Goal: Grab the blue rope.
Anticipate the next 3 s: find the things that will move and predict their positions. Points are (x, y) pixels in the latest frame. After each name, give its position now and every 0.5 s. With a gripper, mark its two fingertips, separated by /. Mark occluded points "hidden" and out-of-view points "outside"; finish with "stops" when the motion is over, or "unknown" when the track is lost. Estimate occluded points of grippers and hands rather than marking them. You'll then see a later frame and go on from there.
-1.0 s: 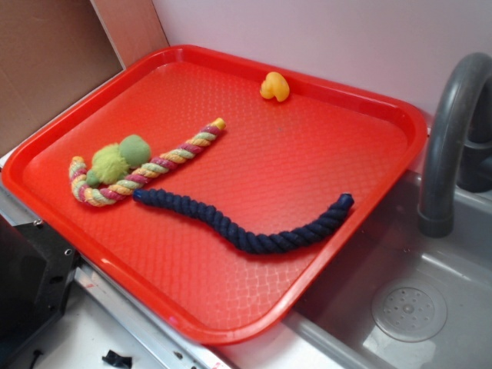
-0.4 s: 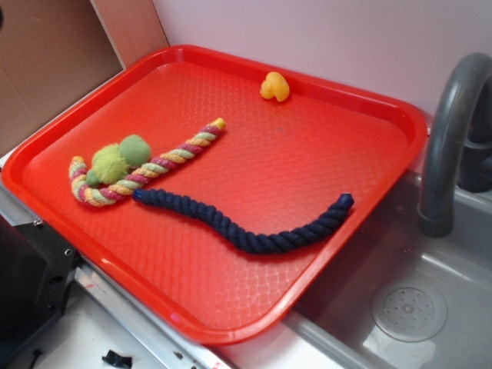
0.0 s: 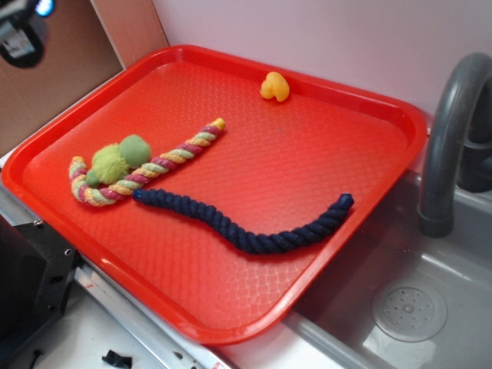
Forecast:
dark blue rope: (243, 237) (243, 237) (243, 237) (243, 237) (243, 237) (200, 156) (157, 75)
robot's right gripper: (53, 9)/(50, 42) (153, 62)/(115, 107) (199, 130)/(155, 175) (212, 188)/(177, 234) (216, 202)/(194, 233) (210, 204)/(199, 222) (153, 97)/(154, 111)

